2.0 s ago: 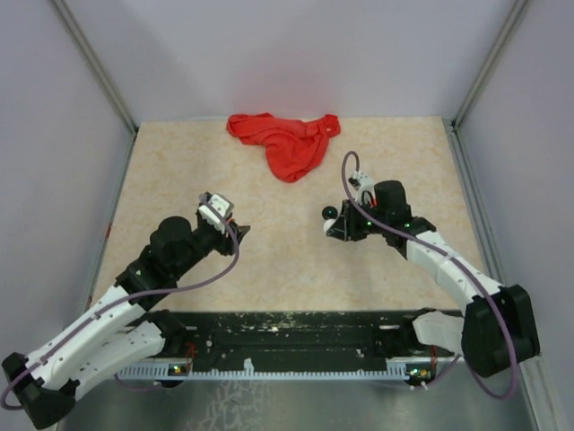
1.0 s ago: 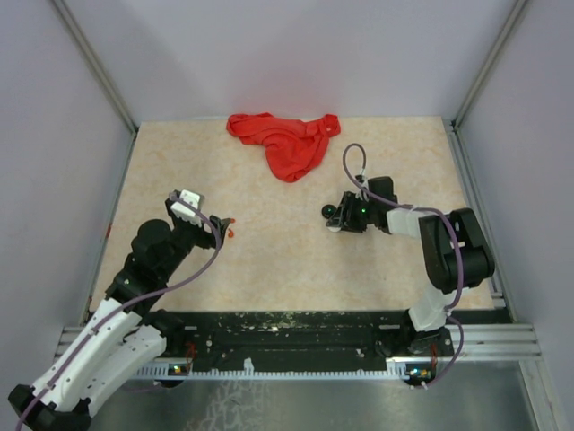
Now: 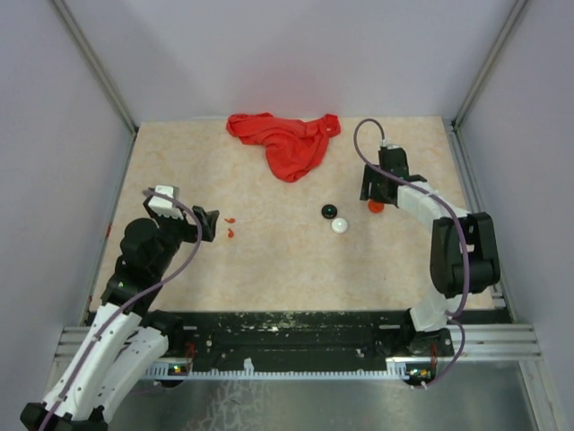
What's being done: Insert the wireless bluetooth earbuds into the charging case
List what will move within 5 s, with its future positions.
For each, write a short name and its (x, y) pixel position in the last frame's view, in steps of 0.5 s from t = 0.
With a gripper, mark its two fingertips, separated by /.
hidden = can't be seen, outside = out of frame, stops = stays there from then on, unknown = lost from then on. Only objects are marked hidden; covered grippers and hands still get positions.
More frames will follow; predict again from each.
orange charging case: (376, 206) (376, 206) (376, 206) hidden (284, 221) (278, 232) hidden hidden (275, 237) (268, 238) (266, 235)
robot's left gripper: (186, 207)/(216, 211) (191, 208)/(218, 212) (200, 208)/(224, 213) (221, 213)/(238, 219) (241, 220)/(249, 223) (264, 230)/(268, 233) (273, 235)/(276, 236) (279, 242)/(280, 243) (275, 237)/(275, 239) (266, 236)/(267, 239) (266, 235)/(266, 239)
robot's right gripper: (365, 197)/(386, 199) (365, 206)/(385, 208) (368, 206)/(383, 208) (338, 195)/(354, 190) (296, 218)/(307, 203) (278, 243)/(281, 224) (279, 252)/(280, 233) (278, 251)/(279, 231) (282, 250)/(287, 217) (279, 244)/(287, 212) (270, 241)/(278, 212)

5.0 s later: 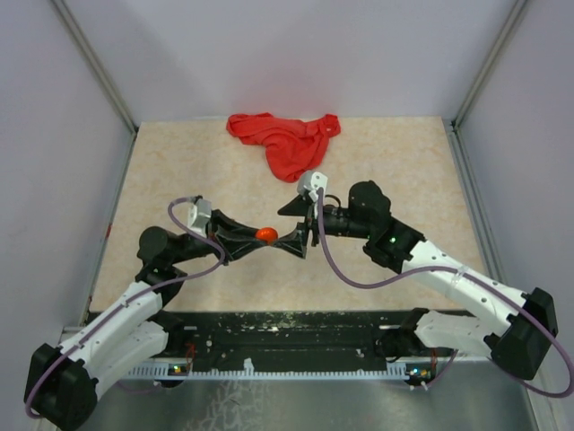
orange charging case: (266, 235) (266, 237) (269, 239) (268, 239) (269, 241) (270, 242) (270, 242) (288, 232) (312, 224) (329, 225) (327, 226)
robot's left gripper: (266, 235)/(267, 240) (266, 239)/(267, 243) (268, 241)/(268, 246) (268, 241)/(268, 246) (268, 242)/(268, 247) (270, 244)/(270, 249) (270, 243)/(270, 248) (265, 234)/(269, 251) (245, 220)/(261, 229) (228, 232)/(245, 233) (230, 233)/(237, 232)
robot's right gripper: (270, 241)/(278, 212) (272, 236)/(281, 209) (277, 227)/(287, 203) (276, 232)/(282, 211) (273, 233)/(276, 218) (270, 235)/(272, 224) (270, 234)/(271, 229) (288, 224)/(290, 220) (316, 214)/(319, 210) (331, 217)/(334, 214) (329, 218)/(333, 214)

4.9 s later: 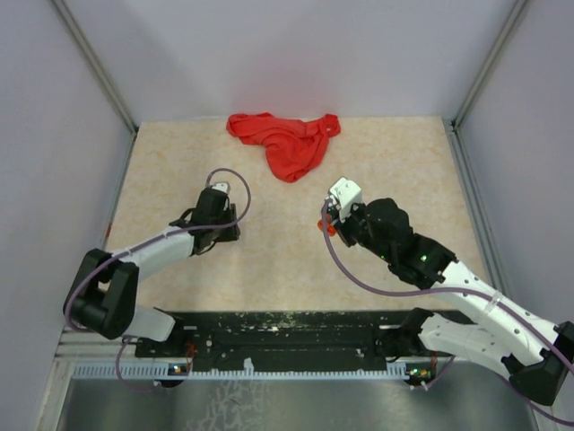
robot's left gripper: (229, 232)/(238, 232) (230, 233)/(235, 232) (262, 246)/(265, 247) (256, 250)/(266, 254) (238, 247)/(248, 249) (252, 247)/(259, 246) (262, 254)/(269, 253) (263, 243)/(270, 242) stops

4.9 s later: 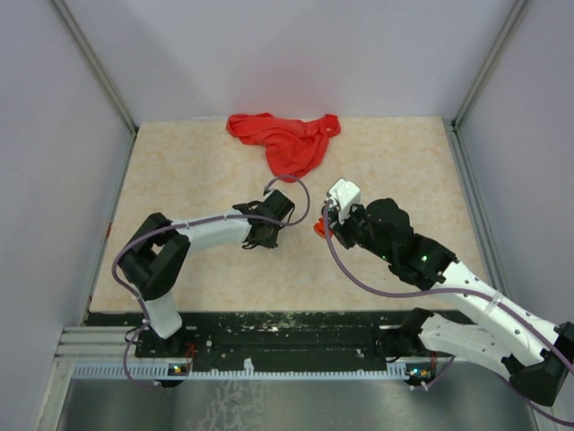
orange charging case: (323, 228) (323, 228) (321, 230) (310, 229) (306, 227) (302, 223) (298, 223) stops
robot's left gripper: (264, 242)/(269, 243) (265, 243)/(268, 244) (262, 226)/(265, 227) (277, 207)/(280, 208) (287, 207)/(290, 209) (293, 214)/(296, 216) (295, 214)/(297, 216) (294, 215)/(296, 218) (295, 218)/(297, 220) (298, 222)/(300, 225) (300, 225)/(303, 229)
robot's right gripper: (326, 221)/(329, 217) (325, 221)/(329, 217) (324, 222)/(328, 219) (314, 223)/(318, 219) (310, 220)/(314, 217) (304, 215)/(309, 213) (300, 217)/(304, 215) (300, 218)/(304, 216) stops

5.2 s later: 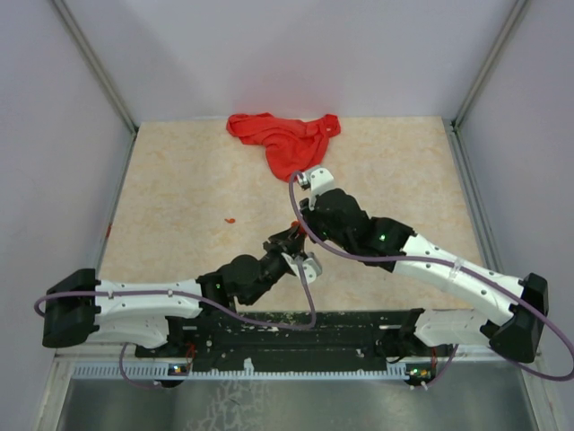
orange charging case: (299, 227) (299, 224) (300, 223) (300, 223) (299, 224) (300, 224) (299, 224) (295, 223) (289, 231) (297, 232) (309, 234)
robot's left gripper: (302, 226)/(306, 233) (295, 226)/(304, 238) (278, 214)/(289, 226) (289, 222)/(298, 234) (295, 221)/(302, 229) (299, 218)/(300, 219) (294, 216)/(295, 217) (286, 213)/(292, 214) (263, 209)/(271, 208) (247, 209)/(264, 209) (225, 216)/(242, 214)
robot's right gripper: (304, 220)/(308, 218) (304, 216)/(308, 214) (305, 215)/(310, 212) (304, 216)/(308, 213) (301, 219)/(305, 217) (302, 218)/(306, 215) (301, 218)/(306, 215) (299, 217)/(303, 215) (292, 224)/(296, 222) (301, 224)/(305, 222) (316, 225)/(320, 222)

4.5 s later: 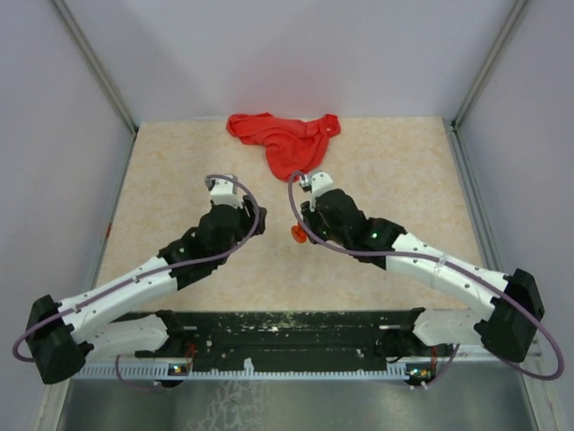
orange charging case: (300, 233) (310, 234) (316, 234) stops
robot's left gripper: (246, 209)/(264, 208) (223, 217)/(240, 214) (228, 217)/(239, 217) (228, 217)/(237, 217) (230, 218)/(235, 218) (233, 233)/(239, 233) (230, 240)/(239, 240) (234, 232)/(239, 232) stops
robot's right gripper: (304, 225)/(308, 223) (316, 224)/(320, 222) stops

